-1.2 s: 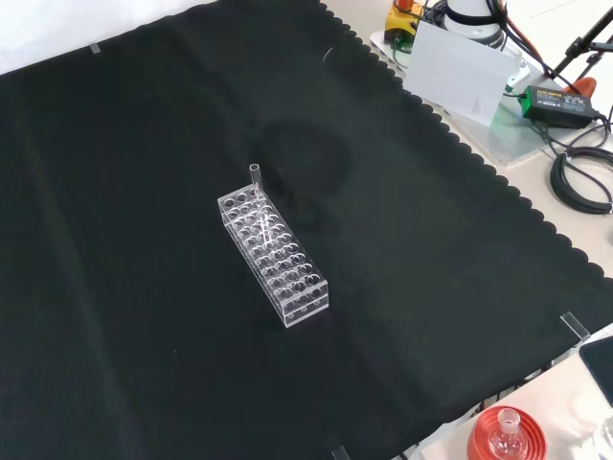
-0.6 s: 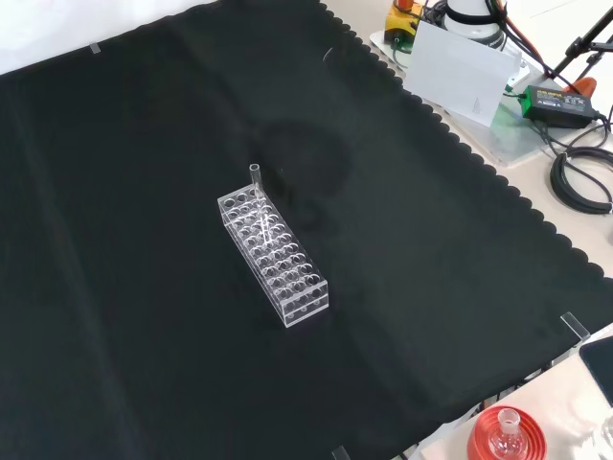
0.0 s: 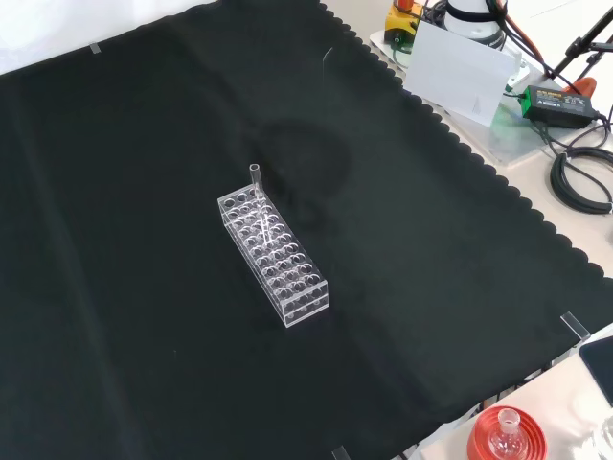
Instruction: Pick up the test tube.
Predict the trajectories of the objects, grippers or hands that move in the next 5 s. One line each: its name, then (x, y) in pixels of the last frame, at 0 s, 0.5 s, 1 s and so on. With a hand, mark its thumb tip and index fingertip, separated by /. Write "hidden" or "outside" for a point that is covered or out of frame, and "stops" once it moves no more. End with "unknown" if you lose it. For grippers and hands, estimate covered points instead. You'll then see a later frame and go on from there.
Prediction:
white and black robot hand: outside outside outside outside outside outside (314, 115)/(249, 122) (309, 135)/(245, 144) (295, 162)/(235, 172) (287, 170)/(234, 180) (291, 168)/(243, 177)

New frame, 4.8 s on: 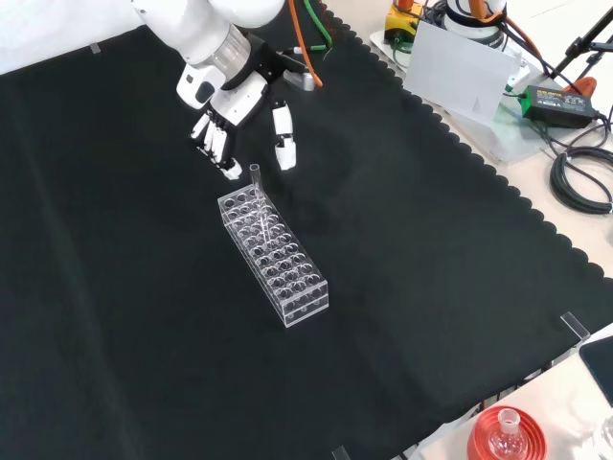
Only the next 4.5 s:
clear glass test tube: (262, 207) (263, 208) (265, 209) (265, 208) (264, 208) (263, 209) (261, 206) (258, 200) (252, 181) (245, 163)
white and black robot hand: (286, 167)/(237, 176) (299, 170)/(254, 178) (296, 174)/(256, 181) (283, 177)/(255, 181) (271, 179)/(253, 181) (267, 180)/(250, 182) (264, 177)/(248, 179) (262, 170)/(245, 173) (257, 153)/(240, 155) (253, 135)/(236, 137)

